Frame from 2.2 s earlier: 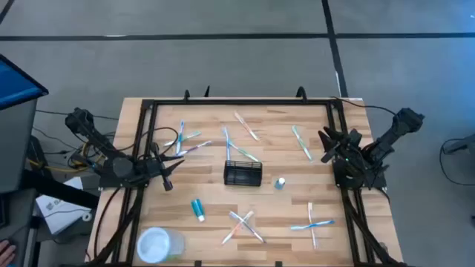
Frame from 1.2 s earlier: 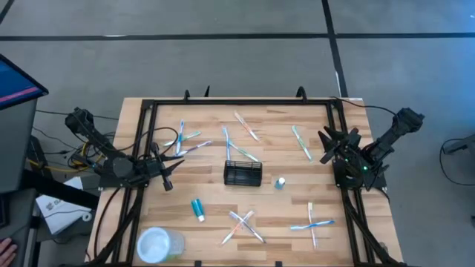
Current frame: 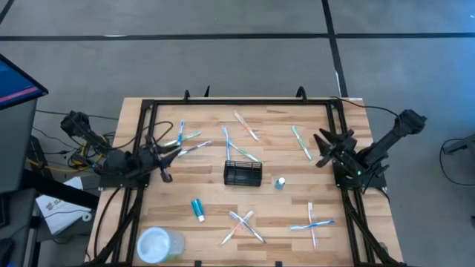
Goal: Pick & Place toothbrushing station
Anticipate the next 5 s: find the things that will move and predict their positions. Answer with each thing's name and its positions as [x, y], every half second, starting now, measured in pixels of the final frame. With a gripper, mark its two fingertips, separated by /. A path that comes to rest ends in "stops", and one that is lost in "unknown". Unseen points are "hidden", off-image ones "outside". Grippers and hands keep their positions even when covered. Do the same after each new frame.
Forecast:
blue and white toothbrush: [180, 137] [180, 137] [180, 137] [180, 137] [180, 137] [180, 137] [180, 137] [180, 137] [180, 137] [180, 136] [187, 129]
robot's left gripper: [181, 145]/[182, 148] [179, 134]/[182, 137] [189, 130]/[191, 132] [187, 125]/[190, 127] [183, 127]/[186, 129] [181, 130]/[185, 132] [179, 131]/[184, 132] [178, 132]/[183, 134] [178, 133]/[182, 134] [180, 133]/[180, 133] [186, 126]/[186, 126]
robot's right gripper: [314, 135]/[318, 130] [311, 136]/[316, 131] [309, 138]/[314, 133] [307, 140]/[312, 135] stops

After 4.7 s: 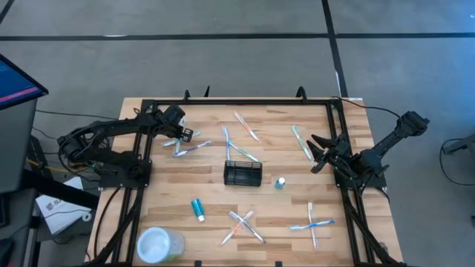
blue and white toothbrush: [180, 136] [191, 125] [212, 134] [226, 146] [231, 154] [232, 156] [231, 156] [230, 157] [231, 158] stops
robot's left gripper: [180, 132]/[180, 132] [193, 121]/[193, 121] [215, 130]/[215, 130] [230, 143]/[230, 143] [232, 151]/[232, 151] [232, 153]/[232, 153] [232, 153]/[232, 153] stops
robot's right gripper: [307, 141]/[311, 136] [304, 145]/[307, 139] [295, 145]/[296, 141] [274, 148]/[275, 143] [250, 152]/[250, 147] [242, 154]/[242, 147] [241, 152]/[241, 143] [239, 151]/[239, 144] [239, 154]/[239, 147] [237, 155]/[237, 148] [237, 153]/[237, 152]

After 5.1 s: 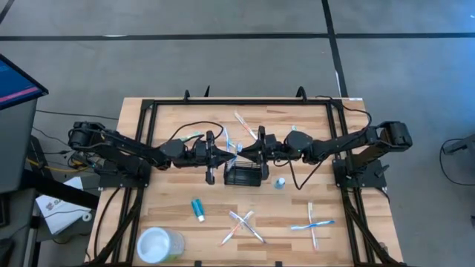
blue and white toothbrush: [235, 158] [237, 158] [249, 157] [255, 158] [258, 159] [259, 160] [257, 163] stops
robot's right gripper: [237, 153]/[237, 152] [241, 153]/[241, 153] [252, 151]/[252, 151] [256, 154]/[256, 154] [257, 155]/[257, 155] [261, 154]/[261, 154] [257, 157]/[257, 156] [256, 158]/[256, 158] [258, 161]/[258, 158] [257, 166]/[259, 158] [260, 166]/[262, 156]

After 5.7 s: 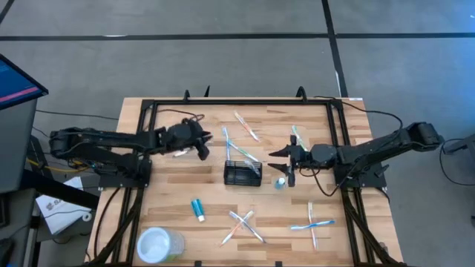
green and white toothbrush: hidden [182, 139] [182, 139] [182, 139] [182, 139] [182, 139] [182, 139] [182, 139] [183, 140] [192, 136] [207, 136]
robot's left gripper: [209, 132]/[211, 135] [194, 130]/[196, 132] [190, 134]/[192, 136] [189, 135]/[191, 137] [188, 134]/[190, 137] [187, 133]/[191, 137] [187, 133]/[191, 137] [187, 134]/[189, 137] [189, 137]/[189, 137] [195, 130]/[195, 130] [210, 134]/[210, 134]

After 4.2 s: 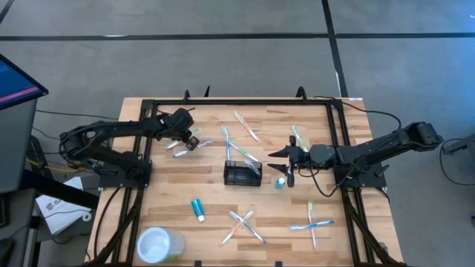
green and white toothbrush: [183, 139] [198, 135] [214, 140] [226, 150] [232, 156] [230, 159] [227, 161] [229, 163] [230, 163] [231, 164] [233, 166]
robot's left gripper: [191, 134]/[191, 134] [200, 130]/[200, 130] [216, 138]/[216, 138] [227, 150]/[227, 150] [234, 156]/[234, 156] [227, 158]/[227, 158] [226, 158]/[226, 158] [229, 160]/[229, 160] [229, 160]/[229, 160] [229, 160]/[229, 161] [228, 155]/[228, 157]

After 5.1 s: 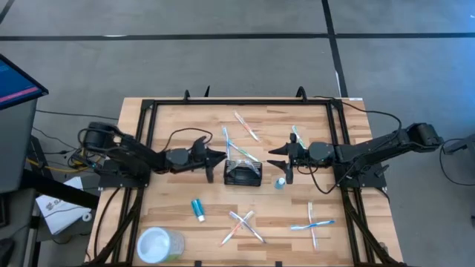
purple and white toothbrush: [193, 149] [193, 149] [193, 149] [193, 149] [193, 149] [193, 150] [194, 151] [200, 149] [212, 150] [223, 160] [236, 168]
robot's left gripper: [225, 153]/[226, 155] [205, 145]/[206, 147] [200, 142]/[202, 145] [197, 143]/[200, 147] [195, 143]/[198, 147] [196, 146]/[197, 149] [197, 148]/[198, 149] [203, 145]/[203, 145] [214, 148]/[214, 148] [225, 157]/[225, 157] [239, 164]/[239, 164]
robot's right gripper: [267, 160]/[268, 153] [267, 158]/[268, 150] [267, 158]/[268, 150] [267, 158]/[268, 150] [267, 158]/[268, 150] [267, 158]/[268, 150] [267, 158]/[268, 150] [267, 158]/[268, 151] [266, 161]/[267, 153] [266, 164]/[266, 155] [249, 168]/[250, 159]

